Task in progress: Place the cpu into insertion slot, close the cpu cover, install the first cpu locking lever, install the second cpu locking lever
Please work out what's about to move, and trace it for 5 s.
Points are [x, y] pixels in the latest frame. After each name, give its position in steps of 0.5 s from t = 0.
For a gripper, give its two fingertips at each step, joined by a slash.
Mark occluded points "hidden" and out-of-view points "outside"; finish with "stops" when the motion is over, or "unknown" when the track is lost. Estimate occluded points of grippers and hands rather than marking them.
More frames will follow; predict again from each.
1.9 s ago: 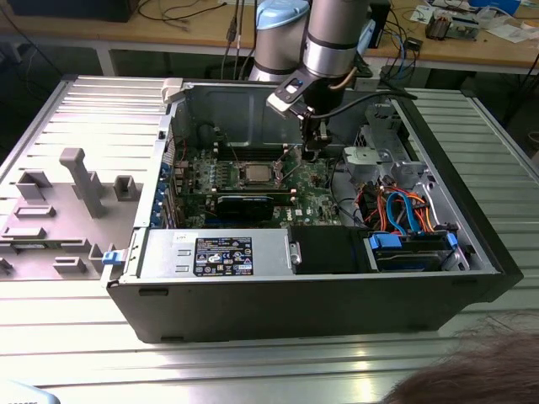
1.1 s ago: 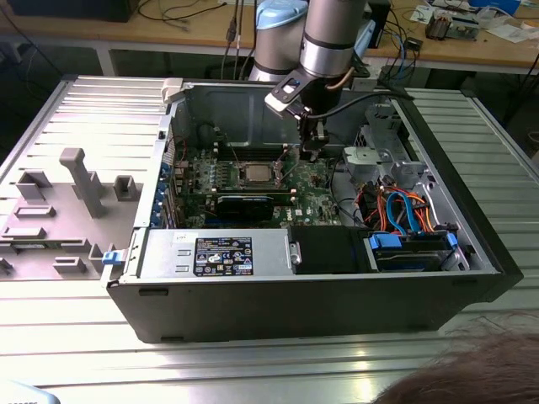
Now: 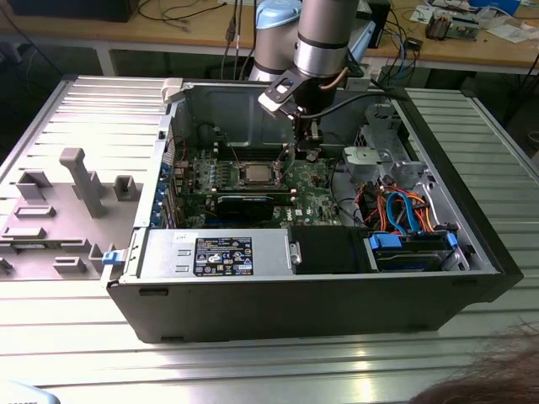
metal CPU socket cover: [285, 162] [284, 161] [283, 161] [282, 160] [281, 160] [280, 160] [279, 160] [278, 160] [273, 163] [264, 169] [259, 173]
gripper: [299, 165]/[299, 165] [297, 165]/[297, 165] [295, 165]/[295, 165] [294, 165]/[294, 165] [292, 165]/[292, 165] [291, 165]/[291, 165] [289, 165]/[289, 165] [288, 165]/[288, 165] [286, 165]/[286, 165] stops

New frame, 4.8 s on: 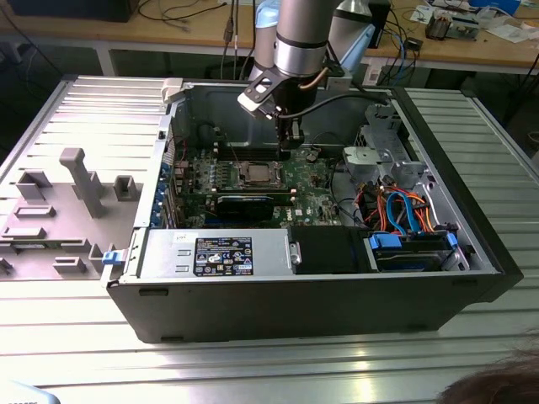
gripper: [284, 165]/[284, 165] [282, 165]/[282, 165] [281, 165]/[280, 165] [278, 165]/[278, 165] [277, 166]/[277, 165] [276, 166]/[276, 165] [274, 166]/[274, 165] [271, 166]/[271, 165] [270, 166]/[270, 166] stops

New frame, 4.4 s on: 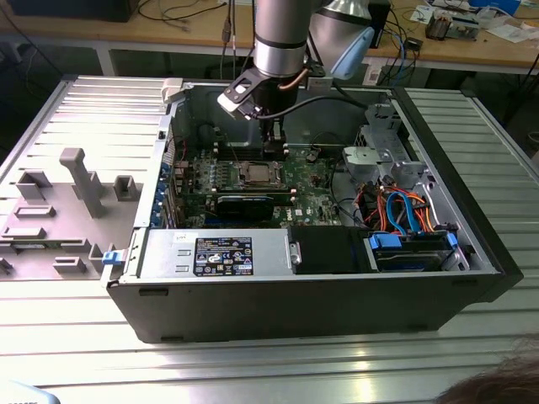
gripper: [268, 166]/[268, 166] [267, 166]/[267, 166] [265, 166]/[265, 166] [264, 166]/[264, 166] [262, 166]/[262, 166] [260, 166]/[260, 166] [259, 166]/[259, 166] [257, 166]/[257, 166] stops

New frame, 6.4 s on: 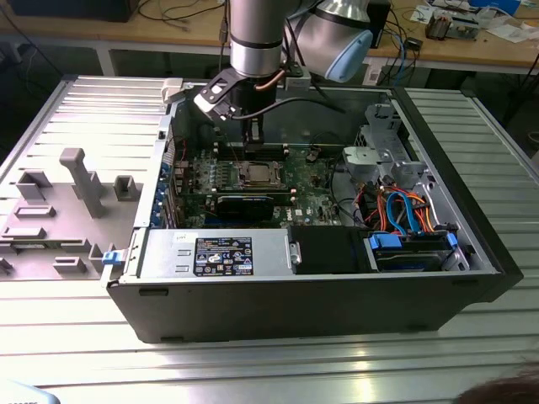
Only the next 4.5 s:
gripper: [250, 166]/[250, 166] [250, 166]/[250, 166] [249, 166]/[249, 166] [247, 166]/[247, 166] [244, 166]/[244, 166] [242, 166]/[242, 166] [240, 166]/[240, 166] [239, 166]/[239, 166] stops

